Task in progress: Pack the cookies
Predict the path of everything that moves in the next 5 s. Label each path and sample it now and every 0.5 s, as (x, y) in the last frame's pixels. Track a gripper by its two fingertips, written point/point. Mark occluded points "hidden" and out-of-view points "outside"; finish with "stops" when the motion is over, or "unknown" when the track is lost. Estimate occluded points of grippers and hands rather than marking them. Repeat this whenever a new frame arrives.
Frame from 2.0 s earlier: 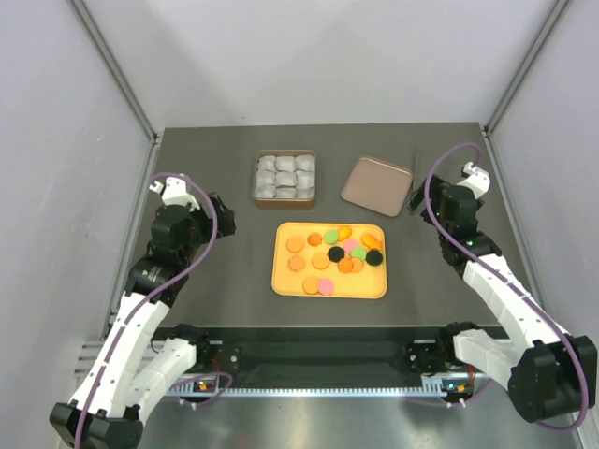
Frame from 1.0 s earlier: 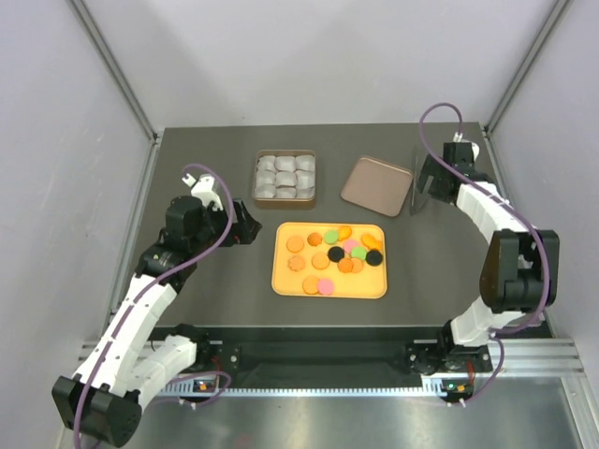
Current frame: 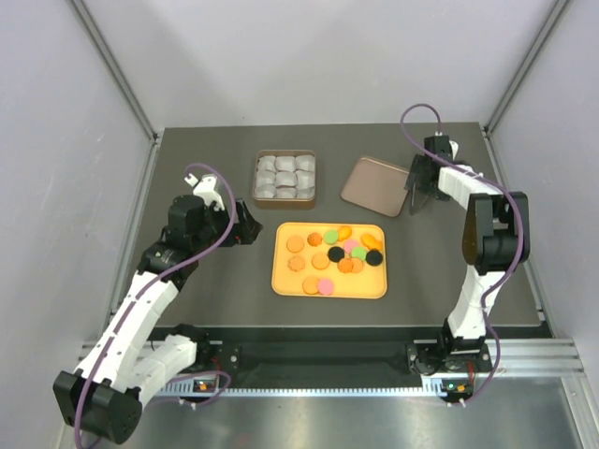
metal tongs: (416, 181) (422, 184) (423, 191) (425, 198) (427, 199) (429, 198) (433, 197) (425, 182) (394, 218) (374, 252) (371, 267)
robot's right gripper: (412, 190)/(436, 197) (417, 197)/(433, 201) (422, 204)/(432, 207) (420, 211)/(437, 216) (422, 205)/(443, 211) (423, 201)/(443, 206) (427, 203)/(441, 206) (414, 186)/(428, 188) (379, 222)/(391, 220) (375, 262)/(385, 257) (375, 276)/(385, 270)

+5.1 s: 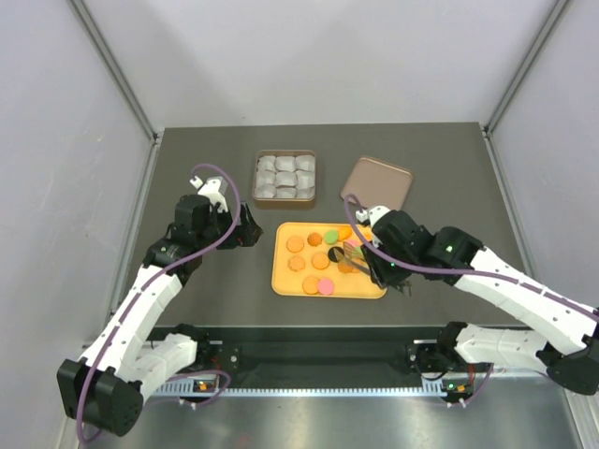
metal tongs: (371, 269) (365, 273) (364, 276) (364, 277) (363, 278) (362, 276) (352, 258) (323, 207) (294, 166) (291, 168) (291, 175)
orange swirl cookie: (345, 266) (345, 266) (345, 266) (345, 266) (345, 266) (342, 263) (329, 243) (300, 190) (276, 149) (274, 151) (270, 158)
robot's right gripper: (374, 277)/(383, 271) (370, 283)/(380, 276) (369, 287)/(381, 277) (368, 288)/(380, 279) (369, 288)/(378, 280) (365, 283)/(373, 276) (361, 277)/(369, 271) (327, 208)/(335, 204) (295, 177)/(303, 174) (289, 174)/(297, 172) (286, 181)/(295, 178)

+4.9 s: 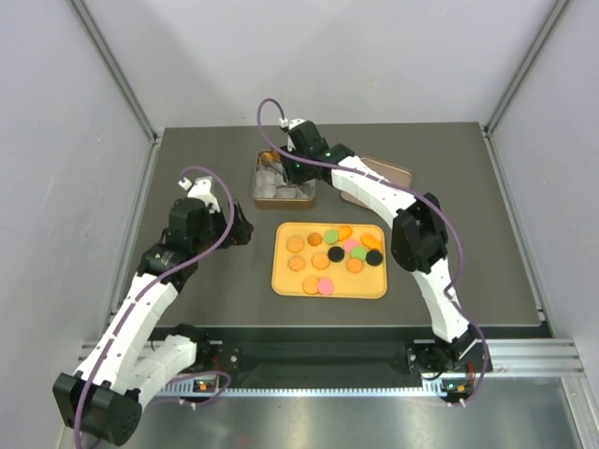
metal tongs: (288, 174) (302, 180) (315, 185) (330, 235) (321, 264) (320, 271) (320, 274) (320, 262) (320, 223) (310, 177) (306, 173)
orange flower-shaped cookie: (297, 263) (297, 263) (297, 263) (297, 263) (297, 263) (297, 263) (297, 263) (297, 248) (297, 205) (291, 161) (289, 157)
robot's right gripper: (286, 179)/(294, 177) (284, 181)/(295, 177) (296, 178)/(306, 175) (327, 242)/(337, 236) (324, 274)/(336, 265) (323, 281)/(335, 272) (323, 284)/(335, 275) (325, 281)/(334, 275) (324, 240)/(333, 235) (307, 177)/(316, 174) (303, 179)/(311, 176)

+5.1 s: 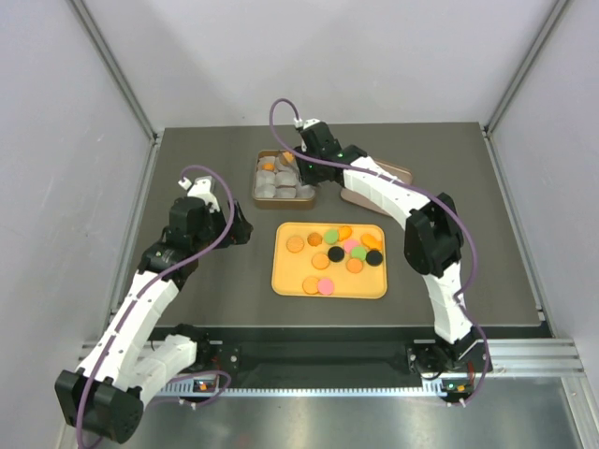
metal tongs: (305, 173) (303, 175) (310, 172) (332, 201) (340, 246) (329, 254) (321, 254) (318, 254) (320, 232) (324, 185) (321, 172)
round orange cookie: (295, 244) (295, 244) (295, 244) (295, 244) (295, 244) (295, 244) (295, 244) (295, 244) (298, 220) (305, 166) (306, 156)
robot's right gripper: (302, 179)/(310, 177) (300, 187)/(312, 183) (300, 174)/(312, 171) (333, 214)/(346, 208) (342, 257)/(353, 250) (327, 264)/(338, 256) (321, 265)/(333, 257) (320, 266)/(331, 259) (316, 252)/(325, 246) (326, 189)/(335, 185) (320, 182)/(328, 179)

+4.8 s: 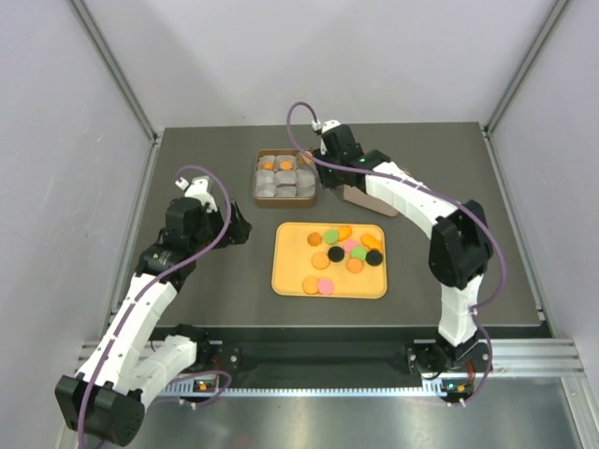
metal tongs: (322, 172) (320, 171) (320, 171) (320, 170) (320, 168) (325, 194) (334, 236) (337, 256) stops
robot's right gripper: (322, 181)/(330, 178) (320, 179)/(328, 176) (320, 178)/(329, 175) (320, 176)/(331, 172) (319, 175)/(331, 171) (325, 201)/(338, 196) (341, 261)/(353, 255) stops

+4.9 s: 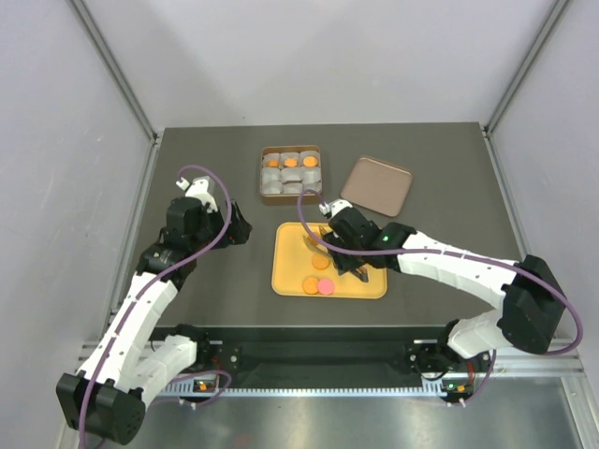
metal tongs: (336, 254) (335, 251) (334, 251) (334, 249) (332, 236) (315, 183) (295, 177) (292, 178) (292, 177) (328, 178) (358, 235)
orange swirl cookie: (314, 239) (314, 239) (314, 239) (314, 237) (311, 224) (294, 166) (279, 165) (277, 166) (271, 175) stops
robot's right gripper: (337, 263)/(349, 257) (337, 259)/(348, 253) (338, 262)/(347, 256) (337, 258)/(345, 253) (336, 248)/(344, 243) (320, 191)/(328, 187) (295, 184)/(303, 181) (292, 186)/(301, 183) (290, 186)/(302, 182) (317, 180)/(329, 176) (359, 249)/(372, 244)

